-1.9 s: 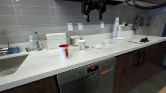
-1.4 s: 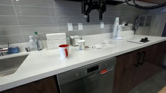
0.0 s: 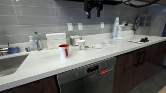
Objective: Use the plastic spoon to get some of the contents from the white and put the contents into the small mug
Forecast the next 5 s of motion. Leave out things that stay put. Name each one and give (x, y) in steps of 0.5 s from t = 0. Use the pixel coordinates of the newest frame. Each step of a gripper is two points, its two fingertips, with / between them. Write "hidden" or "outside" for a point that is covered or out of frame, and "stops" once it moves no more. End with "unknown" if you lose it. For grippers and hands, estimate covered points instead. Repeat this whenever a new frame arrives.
gripper: (98, 17)/(89, 19) (100, 19)/(97, 20) (107, 24)/(106, 24) (113, 32)/(113, 31) (113, 32)/(113, 32) (111, 33)/(111, 32) (108, 37)/(108, 38) (109, 41)/(109, 42) (108, 41)/(108, 42) (107, 41)/(108, 43) (106, 43)/(107, 45)

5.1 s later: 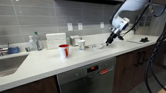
clear plastic spoon: (106, 45) (106, 45) (105, 44) (105, 43) (104, 42) (102, 42) (101, 42) (100, 42) (99, 43) (98, 43) (98, 44)
gripper: (106, 43)/(107, 46) (106, 44)/(106, 46) (106, 45)/(106, 46) (105, 45)/(105, 45) (106, 41)/(106, 41) (103, 41)/(103, 42) (103, 41)/(103, 42) (101, 41)/(101, 42) (101, 42)/(101, 43) (100, 42)/(100, 42) (99, 43)/(100, 43)

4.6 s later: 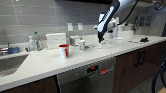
clear plastic spoon: (98, 43) (98, 44) (97, 44) (97, 45) (97, 45) (96, 45) (97, 46) (97, 46) stops
gripper: (100, 42)/(100, 42) (99, 43)/(100, 43) (98, 43)/(99, 44) (98, 43)/(98, 44) (97, 43)/(98, 44) (97, 44)/(98, 44) (98, 44)/(98, 45) (98, 45)/(99, 46) (99, 46)/(100, 46) stops

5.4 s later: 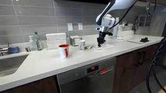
clear plastic spoon: (98, 47) (98, 47) (98, 46) (99, 44) (101, 40) (105, 36) (107, 36) (108, 37) (108, 37) stops
small food morsel: (95, 48) (95, 48) (95, 47) (97, 45) (99, 41) (102, 37) (104, 37) (106, 38) (106, 39) (106, 39) (106, 40)
gripper: (99, 46)/(100, 47) (99, 46)/(99, 46) (98, 45)/(99, 46) (99, 44)/(100, 44) (102, 39)/(103, 40) (106, 35)/(106, 36) (108, 36)/(109, 36) (110, 36)/(110, 37) (109, 37)/(109, 37) (109, 36)/(109, 37) (108, 35)/(109, 36)

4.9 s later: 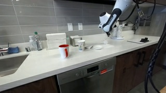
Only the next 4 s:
clear plastic spoon: (107, 38) (106, 37) (105, 37) (103, 39) (102, 41) (103, 43) (104, 45) stops
gripper: (108, 35)/(109, 36) (107, 35)/(107, 35) (106, 36)/(106, 36) (105, 39)/(105, 40) (104, 42)/(104, 42) (105, 44)/(105, 44) (105, 43)/(105, 44) (111, 37)/(111, 38) (113, 35)/(111, 36)

